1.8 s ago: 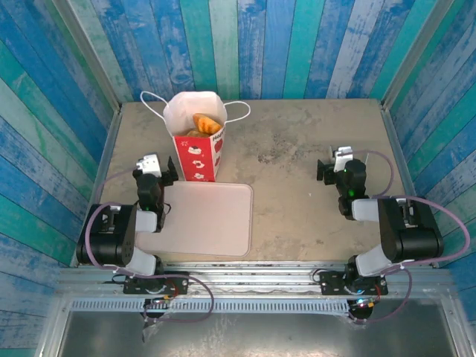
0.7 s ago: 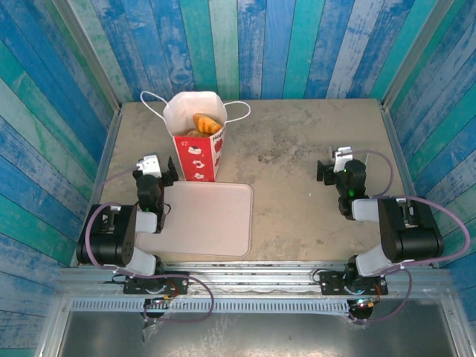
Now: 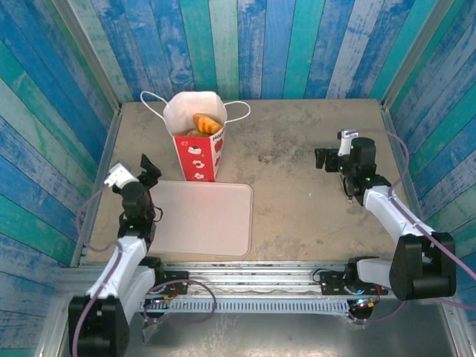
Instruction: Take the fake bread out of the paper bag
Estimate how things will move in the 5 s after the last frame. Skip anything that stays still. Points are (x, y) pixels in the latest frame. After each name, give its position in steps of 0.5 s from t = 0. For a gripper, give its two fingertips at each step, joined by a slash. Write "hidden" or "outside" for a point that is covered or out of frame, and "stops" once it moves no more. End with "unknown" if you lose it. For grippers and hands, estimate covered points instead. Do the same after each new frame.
pink tray: (196, 218) (196, 218) (196, 218) (196, 218) (214, 219) (232, 221) (249, 222) (259, 214) (269, 205) (277, 194) (278, 176)
robot's left gripper: (124, 171)/(144, 156) (147, 184)/(160, 171) (169, 194)/(182, 181) (193, 208)/(209, 199) (194, 198)/(213, 191) (191, 197)/(210, 190) (185, 193)/(206, 187) (190, 193)/(211, 188) (184, 181)/(207, 177) (175, 171)/(198, 165) (208, 172)/(230, 174)
robot's right gripper: (316, 151)/(342, 150) (258, 199)/(273, 195) (245, 218)/(257, 213) (245, 218)/(253, 215) (276, 214)/(278, 213) (306, 199)/(308, 199) (307, 192)/(315, 190) (296, 202)/(303, 201) (315, 195)/(316, 195) (324, 178)/(325, 178) (323, 162)/(325, 162)

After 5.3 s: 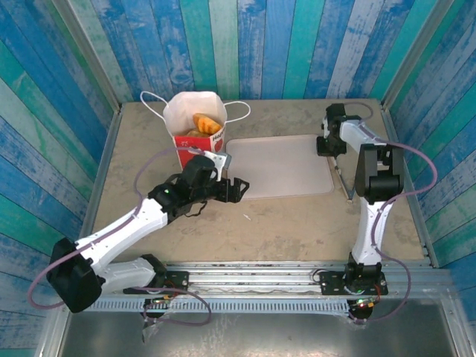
red and white paper bag: (196, 137) (196, 137) (196, 137) (196, 137) (196, 137) (196, 137) (196, 137) (196, 137) (196, 137) (191, 138) (177, 142)
striped croissant: (207, 126) (207, 126) (207, 126) (207, 126) (207, 126) (207, 126) (207, 126) (207, 126) (207, 126) (202, 128) (189, 132)
robot's left gripper: (226, 181)/(248, 186) (226, 165)/(249, 170) (225, 162)/(249, 166) (215, 140)/(242, 144) (138, 110)/(165, 101) (133, 112)/(140, 99) (150, 104)/(151, 95) (157, 98)/(157, 94) (155, 90)/(155, 87) (155, 86)/(155, 86) (131, 77)/(131, 77)
robot's right gripper: (325, 155)/(326, 155) (325, 149)/(326, 149) (322, 150)/(324, 150) (314, 145)/(325, 148) (281, 109)/(294, 111) (258, 105)/(266, 109) (251, 108)/(258, 112) (245, 109)/(252, 114) (241, 108)/(245, 112) (240, 108)/(240, 109) (216, 108)/(216, 108)

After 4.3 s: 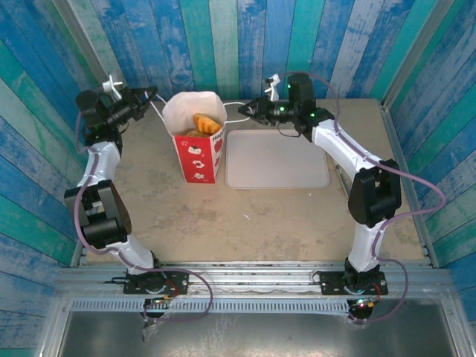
red and white paper bag: (196, 137) (183, 141) (169, 145) (160, 149) (172, 153) (177, 156) stops
striped croissant: (207, 126) (194, 130) (180, 134) (170, 137) hidden hidden hidden hidden hidden hidden hidden
robot's left gripper: (156, 89)/(156, 89) (146, 82)/(146, 82) (115, 75)/(115, 75) (153, 98)/(153, 98) (187, 104)/(187, 104) (201, 120)/(201, 120) (206, 124)/(206, 124) stops
robot's right gripper: (239, 110)/(242, 112) (234, 104)/(234, 104) (195, 122)/(195, 122) (216, 146)/(217, 147) (233, 158)/(233, 158) (239, 168)/(240, 169) (253, 155)/(265, 156) (323, 144)/(347, 154) (336, 176)/(361, 182) (338, 178)/(362, 182) (337, 180)/(359, 183)

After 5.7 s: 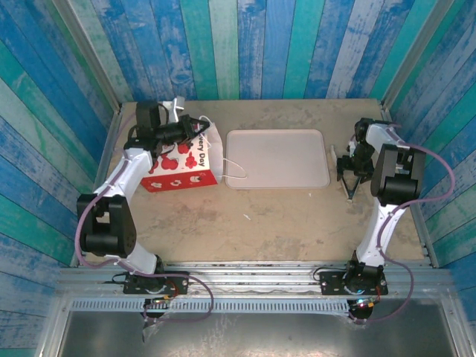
metal tongs with white tips: (349, 173) (349, 168) (341, 152) (312, 146) (278, 157) (243, 168) (213, 175) (205, 172) (210, 171) (228, 172) (249, 174)
striped croissant: hidden hidden hidden hidden hidden hidden (189, 155) (188, 154) (190, 153) (202, 152) (219, 153)
robot's left gripper: (209, 125)/(209, 125) (208, 124)/(208, 124) (208, 124)/(208, 124) (204, 126)/(204, 126) (189, 128)/(189, 128) (186, 126)/(186, 126) (186, 125)/(186, 125) (187, 125)/(187, 125) (188, 124)/(188, 124) (190, 118)/(190, 118) (191, 117)/(191, 117)
robot's right gripper: (338, 180)/(359, 183) (341, 179)/(356, 181) (337, 160)/(351, 162) (306, 149)/(318, 149) (259, 174)/(266, 167) (237, 190)/(244, 182) (220, 182)/(228, 172) (214, 180)/(222, 169) (217, 178)/(222, 171) (231, 177)/(237, 171) (249, 184)/(255, 179)

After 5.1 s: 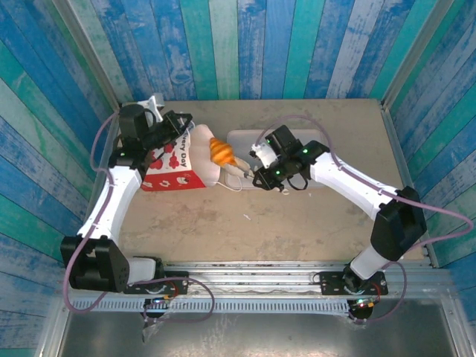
metal tongs with white tips: (253, 174) (280, 175) (297, 171) (295, 168) (300, 164) (311, 159) (323, 154) stops
striped croissant: (222, 153) (256, 156) (278, 159) (281, 162) (288, 158) (300, 152) (311, 147) stops
robot's right gripper: (254, 184)/(260, 179) (283, 183)/(291, 181) (298, 184)/(309, 182) (293, 174)/(307, 168) (297, 175)/(308, 170) (316, 164)/(327, 161) (321, 162)/(333, 158) (323, 162)/(334, 158) (324, 162)/(336, 158) stops

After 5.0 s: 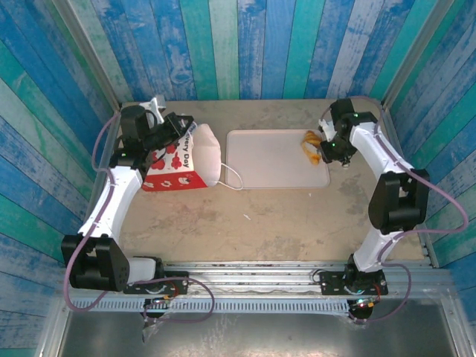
red and white paper bag: (176, 156) (176, 157) (176, 158) (174, 161) (171, 167) (168, 172) (168, 172) (168, 171) (168, 171) (171, 167) (174, 161)
metal tongs with white tips: (326, 152) (314, 150) (302, 148) (278, 156) (246, 173) (214, 190) (206, 187) (198, 185) (190, 183) (209, 180) (222, 175)
golden braided bread: hidden hidden hidden hidden hidden (171, 174) (172, 173) (173, 172) (173, 171) (185, 164) (192, 155)
golden bread roll: hidden hidden hidden hidden hidden (165, 186) (167, 185) (168, 184) (170, 184) (174, 178) (177, 169)
robot's left gripper: (192, 118)/(192, 118) (192, 119)/(192, 119) (188, 121)/(188, 121) (181, 127)/(181, 127) (174, 133)/(174, 133) (168, 136)/(168, 136) (173, 135)/(173, 135) (175, 133)/(175, 133) (176, 132)/(176, 132) (181, 128)/(181, 128) (181, 123)/(181, 123)
robot's right gripper: (324, 159)/(338, 155) (325, 155)/(338, 151) (310, 151)/(321, 148) (271, 170)/(278, 164) (233, 200)/(238, 190) (219, 202)/(225, 191) (201, 195)/(209, 183) (192, 194)/(200, 181) (193, 191)/(200, 181) (211, 182)/(219, 174) (231, 188)/(238, 179)

